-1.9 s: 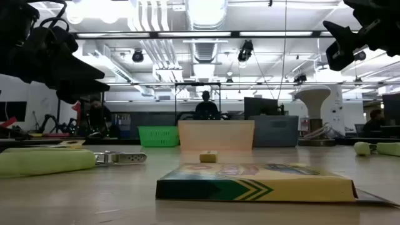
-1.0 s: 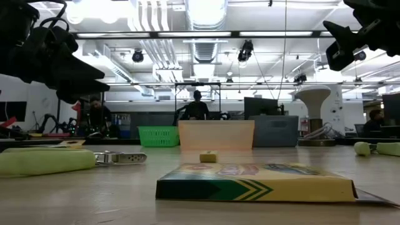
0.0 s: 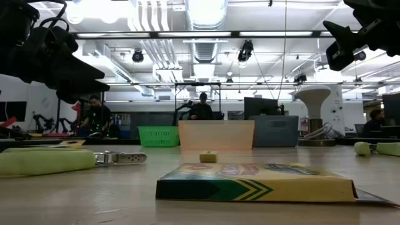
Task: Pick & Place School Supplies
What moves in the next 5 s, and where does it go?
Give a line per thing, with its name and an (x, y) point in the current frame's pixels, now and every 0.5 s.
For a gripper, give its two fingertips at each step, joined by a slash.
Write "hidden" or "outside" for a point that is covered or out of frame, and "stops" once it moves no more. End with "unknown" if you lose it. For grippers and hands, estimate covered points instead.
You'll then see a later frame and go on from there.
robot's left gripper: (107, 95)/(104, 85) (107, 95)/(104, 85) (107, 95)/(104, 85) (107, 95)/(104, 85) (94, 107)/(94, 94) (93, 76)/(95, 58) (42, 81)/(57, 68) (12, 99)/(38, 94) outside/(19, 120) outside outside

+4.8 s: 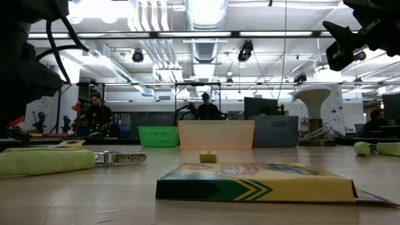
yellow eraser: hidden hidden hidden hidden hidden (43, 107) (100, 94) (123, 100) (146, 106) (155, 116) (156, 125)
robot's left gripper: outside outside outside outside outside (45, 106)/(54, 104) (105, 95)/(113, 93) (138, 92)/(144, 91) (150, 103)/(156, 102) (151, 116)/(156, 116) (152, 126)/(157, 125)

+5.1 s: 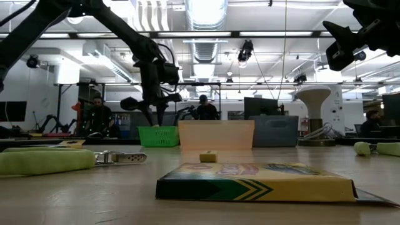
robot's left gripper: (152, 127)/(158, 126) (158, 126)/(163, 126) (156, 132)/(161, 131) (153, 135)/(158, 134) (150, 138)/(156, 137) (151, 138)/(157, 137) (150, 138)/(158, 137) (161, 127)/(169, 126) (169, 105)/(176, 103) (162, 63)/(168, 61) (146, 38)/(152, 35)

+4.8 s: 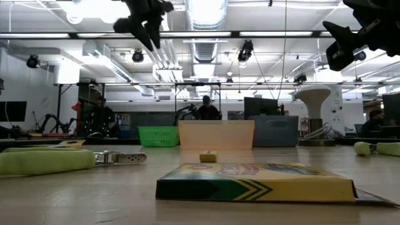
robot's left gripper: (149, 49)/(155, 47) (144, 15)/(150, 13) (119, 7)/(124, 2) (60, 32)/(67, 28) outside/(6, 66) outside outside outside outside outside outside

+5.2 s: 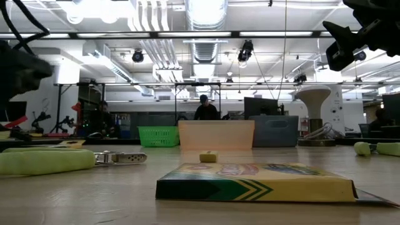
yellow eraser: (2, 135) (42, 109) (80, 68) (117, 36) (144, 44) (159, 73) (164, 99) (162, 110) (159, 117) (160, 126) hidden
robot's left gripper: outside (45, 109)/(55, 103) (99, 55)/(104, 47) (116, 29)/(121, 24) (146, 41)/(151, 37) (159, 71)/(164, 69) (163, 98)/(168, 96) (165, 106)/(170, 104) (157, 113)/(162, 111) (158, 130)/(164, 128) (156, 134)/(162, 132)

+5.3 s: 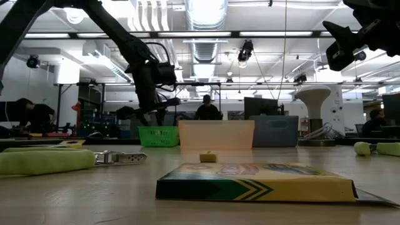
robot's left gripper: (153, 135)/(160, 134) (152, 136)/(160, 134) (175, 104)/(182, 101) (185, 46)/(191, 42) (160, 42)/(166, 34) (136, 12)/outside outside (2, 17)/outside outside outside outside

